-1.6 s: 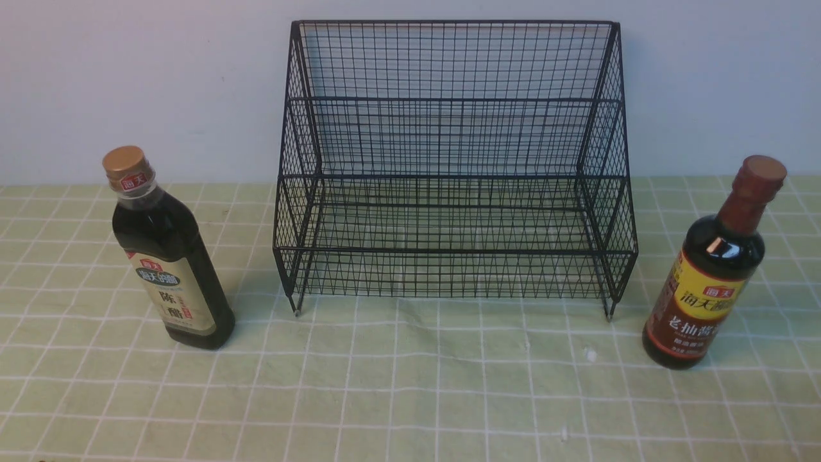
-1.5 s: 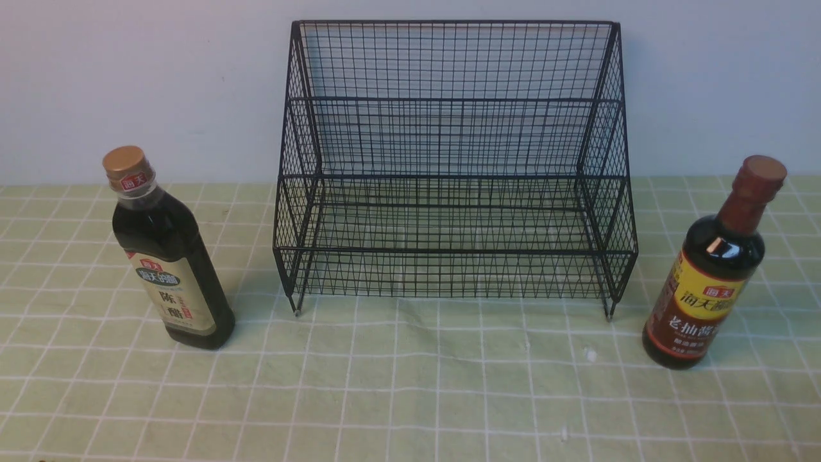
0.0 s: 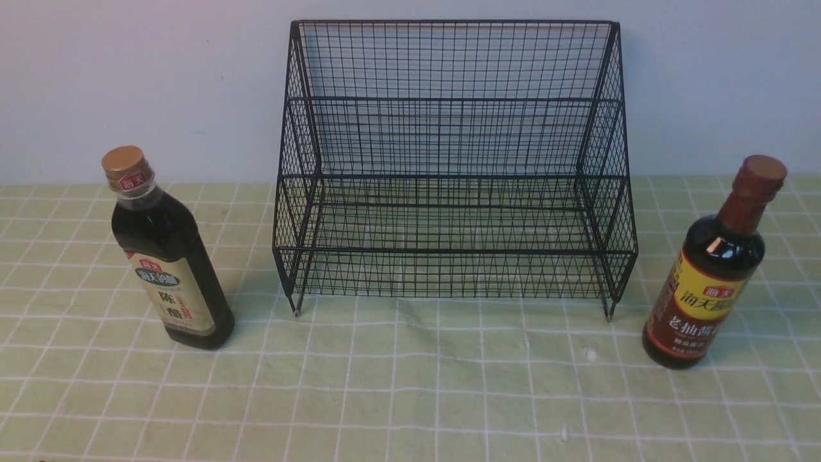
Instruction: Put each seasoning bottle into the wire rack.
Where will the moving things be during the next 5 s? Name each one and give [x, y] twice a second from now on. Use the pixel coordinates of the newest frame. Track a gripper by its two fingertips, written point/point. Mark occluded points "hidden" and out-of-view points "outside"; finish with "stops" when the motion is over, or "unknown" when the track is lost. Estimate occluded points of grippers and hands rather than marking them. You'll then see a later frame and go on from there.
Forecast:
dark soy sauce bottle with yellow and red label: [709, 272] [723, 265] [736, 258] [739, 179] [709, 49] [607, 61] [573, 110] [559, 146] [551, 153] stops
robot's right gripper: outside [715, 156]/[778, 154] [717, 190]/[745, 189] outside outside outside outside [531, 66]/[550, 59] [542, 43]/[579, 37] outside outside

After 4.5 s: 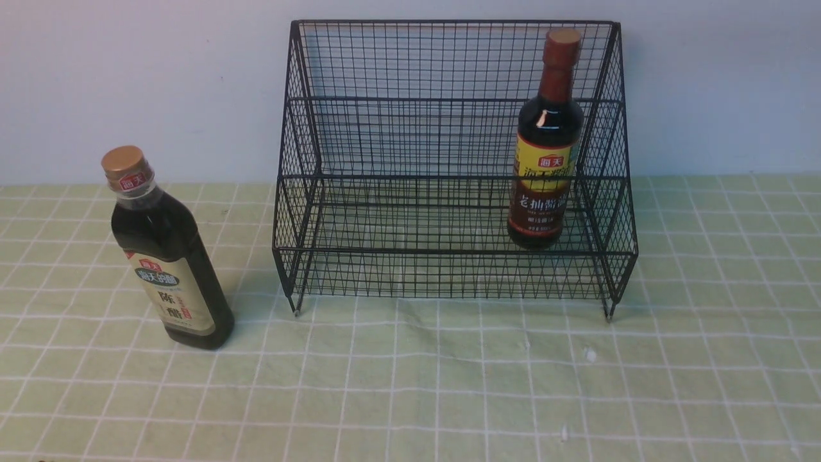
robot's left gripper: outside outside outside outside outside outside outside outside outside outside/[63, 106] [107, 146]/[170, 144]

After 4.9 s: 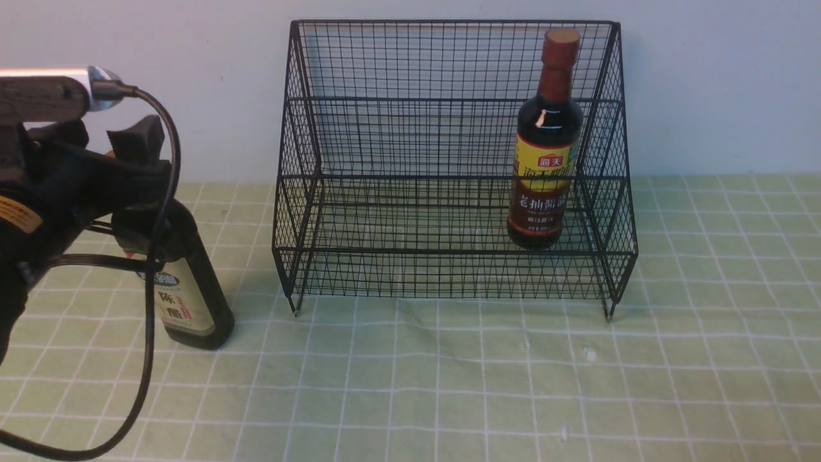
vinegar bottle with beige label and gold cap: [168, 257] [160, 198] [152, 140] [187, 84] [284, 70] [324, 82] [332, 107] [341, 132] [345, 144] stops
robot's left gripper: [91, 126]/[156, 124] [128, 160]/[163, 157] [110, 85]/[149, 82] outside outside outside [310, 46]/[340, 42] [299, 34]/[350, 31] outside [297, 157]/[297, 157] [358, 181]/[358, 181]

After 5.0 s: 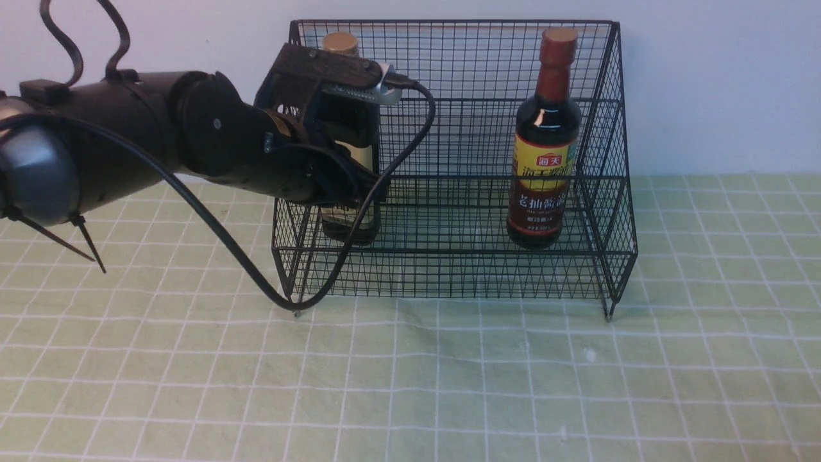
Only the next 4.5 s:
robot's left gripper: [358, 183]/[358, 183] [365, 161]/[365, 161] [366, 167]/[366, 167] [336, 142]/[336, 142] [206, 255]/[206, 255] [57, 333]/[57, 333] [22, 331]/[22, 331] [25, 444]/[25, 444] outside outside

